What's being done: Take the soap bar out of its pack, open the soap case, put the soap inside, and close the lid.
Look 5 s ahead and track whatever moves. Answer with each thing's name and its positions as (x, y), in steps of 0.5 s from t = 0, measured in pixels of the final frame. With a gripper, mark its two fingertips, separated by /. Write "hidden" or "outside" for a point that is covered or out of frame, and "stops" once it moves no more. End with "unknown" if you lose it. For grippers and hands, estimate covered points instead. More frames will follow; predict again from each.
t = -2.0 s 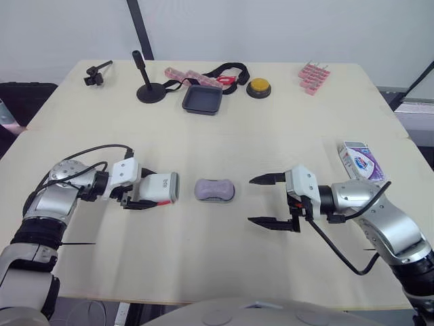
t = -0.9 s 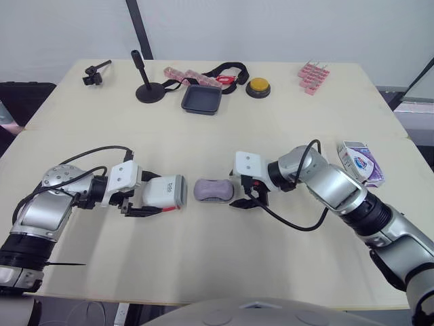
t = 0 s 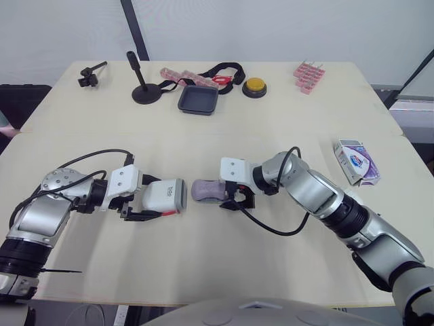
purple soap bar: (211, 190) (210, 190) (227, 185) (242, 187) (240, 186) (236, 186) (231, 184) (227, 183) (224, 182) (228, 180) (229, 178)
grey soap tray insert: (212, 193) (210, 193) (228, 189) (243, 191) (241, 190) (236, 189) (232, 187) (228, 185) (225, 184) (229, 182) (230, 180)
white soap case body with red tab: (165, 196) (165, 196) (163, 193) (179, 191) (194, 187) (207, 187) (214, 185) (220, 183) (221, 182) (224, 180) (227, 179)
left gripper: (163, 215)/(166, 182) (163, 214)/(166, 181) (162, 211)/(165, 179) (179, 207)/(181, 177) (194, 203)/(196, 174) (206, 202)/(208, 173) (214, 201)/(215, 172) (220, 198)/(220, 170) (221, 197)/(221, 169) (224, 196)/(224, 167) (227, 195)/(227, 166)
right gripper: (219, 206)/(220, 179) (217, 202)/(218, 181) (235, 199)/(236, 178) (250, 201)/(252, 180) (250, 199)/(250, 179) (246, 198)/(246, 178) (245, 193)/(245, 169) (245, 187)/(244, 158) (261, 185)/(260, 158) (257, 185)/(257, 173) (250, 181)/(251, 177)

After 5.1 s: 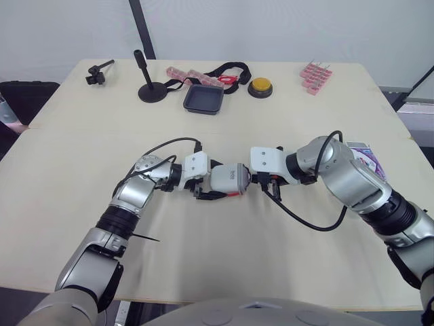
purple soap bar: (229, 178) (223, 179) (222, 177) (223, 177) (224, 177) (227, 177) (227, 176) (226, 175) (230, 174) (255, 165) (263, 170)
grey soap tray insert: (230, 180) (224, 181) (223, 179) (223, 179) (225, 179) (227, 179) (227, 178) (227, 177) (230, 176) (256, 165) (262, 167)
white soap case body with red tab: (227, 179) (220, 180) (218, 177) (219, 178) (221, 178) (223, 178) (223, 177) (222, 177) (225, 176) (252, 167) (258, 172)
left gripper: (228, 195)/(227, 166) (220, 196)/(220, 167) (219, 193)/(218, 164) (219, 194)/(219, 164) (221, 194)/(220, 164) (224, 194)/(223, 164) (225, 193)/(223, 164) (225, 194)/(223, 163) (221, 197)/(218, 165) (211, 192)/(207, 163) (229, 181)/(223, 152)
right gripper: (249, 179)/(250, 176) (271, 181)/(271, 178) (260, 179)/(272, 162) (246, 173)/(252, 174) (229, 180)/(236, 182) (220, 180)/(228, 182) (219, 178)/(226, 181) (220, 179)/(224, 181) (223, 178)/(229, 178) (250, 170)/(257, 160) (257, 183)/(265, 164)

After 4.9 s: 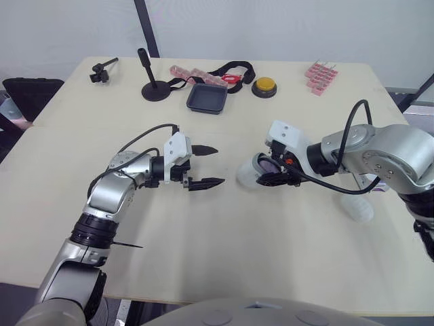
purple soap bar: (262, 168) (268, 174) (269, 175) (267, 176) (265, 176) (263, 177) (262, 177) (262, 177) (262, 176) (256, 171) (244, 164)
grey soap tray insert: (262, 167) hidden hidden hidden hidden hidden hidden hidden hidden (256, 168) (243, 161)
white soap case body with red tab: (257, 171) (263, 176) (265, 178) (264, 178) (262, 179) (261, 179) (261, 179) (261, 179) (260, 179) (254, 175) (243, 168)
left gripper: (225, 180)/(218, 151) (245, 185)/(239, 155) (257, 190)/(252, 159) (261, 191)/(256, 163) (261, 189)/(257, 165) (261, 187)/(258, 167) (262, 187)/(258, 168) (262, 187)/(258, 168) (262, 187)/(259, 168) (256, 183)/(251, 165) (245, 176)/(239, 160)
right gripper: (256, 181)/(264, 163) (264, 187)/(268, 168) (267, 189)/(269, 169) (265, 188)/(268, 169) (263, 189)/(266, 170) (261, 189)/(264, 170) (261, 189)/(264, 170) (261, 190)/(264, 170) (256, 192)/(259, 162) (267, 189)/(264, 158) (291, 201)/(281, 165)

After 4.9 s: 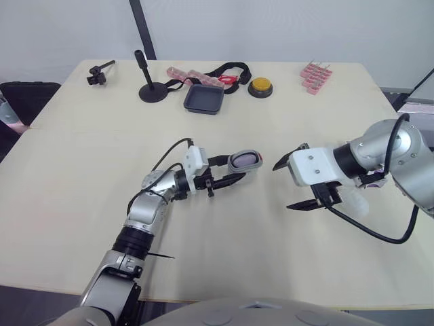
purple soap bar: (245, 162) (239, 171) (241, 183) (244, 183) (243, 185) (243, 185) (243, 186) (243, 186) (246, 186) (255, 184) (258, 183)
grey soap tray insert: (244, 159) (239, 168) (241, 180) (244, 181) (243, 183) (243, 183) (243, 183) (243, 183) (246, 184) (255, 181) (258, 180)
white soap case body with red tab: (244, 166) (240, 176) (241, 188) (244, 188) (243, 190) (243, 190) (243, 190) (243, 190) (246, 190) (255, 187) (258, 186)
white soap case lid: (353, 203) (355, 204) (356, 205) (356, 205) (357, 205) (358, 206) (358, 205) (359, 205) (349, 199) (309, 181) (285, 173)
purple and white soap carton: (363, 164) (366, 165) (366, 166) (364, 165) (378, 160) (367, 165) (368, 165) (369, 166) stops
left gripper: (246, 174)/(239, 158) (241, 184)/(235, 168) (241, 197)/(237, 179) (244, 197)/(240, 178) (243, 199)/(240, 180) (243, 199)/(240, 180) (243, 199)/(240, 180) (243, 199)/(240, 180) (246, 199)/(242, 179) (255, 197)/(251, 177) (257, 195)/(253, 175)
right gripper: (286, 207)/(273, 170) (309, 175)/(316, 147) (342, 195)/(348, 166) (350, 202)/(356, 173) (344, 209)/(351, 177) (344, 202)/(353, 173) (345, 206)/(353, 181) (346, 209)/(353, 189) (339, 206)/(346, 187) (302, 191)/(310, 172) (281, 186)/(285, 164)

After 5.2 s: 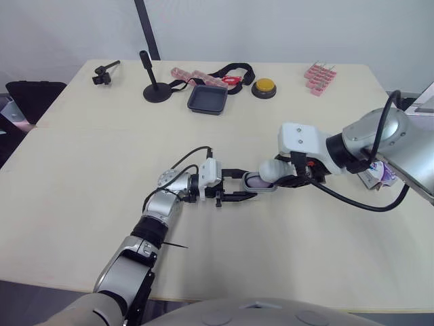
purple soap bar: (259, 182) (262, 180) (268, 178) hidden hidden hidden hidden hidden hidden hidden hidden
white soap case body with red tab: (259, 185) (262, 183) (268, 181) stops
left gripper: (258, 194)/(254, 174) (262, 192)/(258, 172) (268, 189)/(264, 170) stops
right gripper: (273, 183)/(275, 160) (273, 183)/(275, 161) (274, 183)/(275, 162) (273, 183)/(274, 162) (272, 183)/(273, 162) (270, 183)/(272, 162) (269, 184)/(270, 162) (270, 191)/(269, 161) (283, 194)/(281, 161) (304, 194)/(302, 161) (304, 166)/(302, 150)

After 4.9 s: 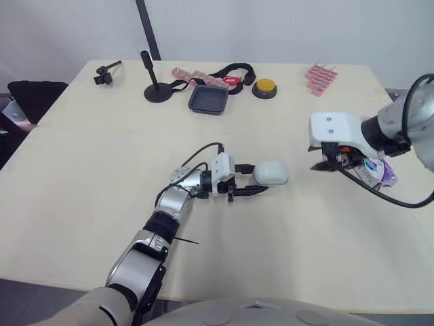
white soap case body with red tab: (269, 181) (269, 181) (269, 181) (268, 181) (267, 181) (267, 181) (266, 182) (263, 181) (258, 177) (249, 187) (247, 194)
white soap case lid: (271, 173) (271, 173) (270, 174) (269, 174) (269, 175) (268, 175) (267, 175) (264, 174) (258, 164) (249, 166) (246, 171)
purple and white soap carton: (373, 167) (374, 168) (373, 167) (372, 167) (372, 166) (370, 166) (367, 166) (363, 164) (363, 164) (366, 164) (367, 165)
left gripper: (269, 187)/(265, 169) (269, 188)/(265, 170) (269, 188)/(264, 170) (268, 188)/(264, 170) (267, 188)/(263, 170) (266, 189)/(262, 170) (265, 189)/(261, 170) (263, 188)/(259, 170) (258, 180)/(253, 164) (251, 181)/(247, 178) (252, 180)/(247, 189)
right gripper: (310, 168)/(308, 149) (278, 155)/(279, 151) (273, 166)/(273, 163) (271, 167)/(272, 163) (269, 167)/(271, 164) (261, 164)/(263, 161) (262, 166)/(263, 159) (295, 188)/(298, 161) (302, 190)/(309, 156) (292, 193)/(300, 160) (283, 197)/(292, 163)

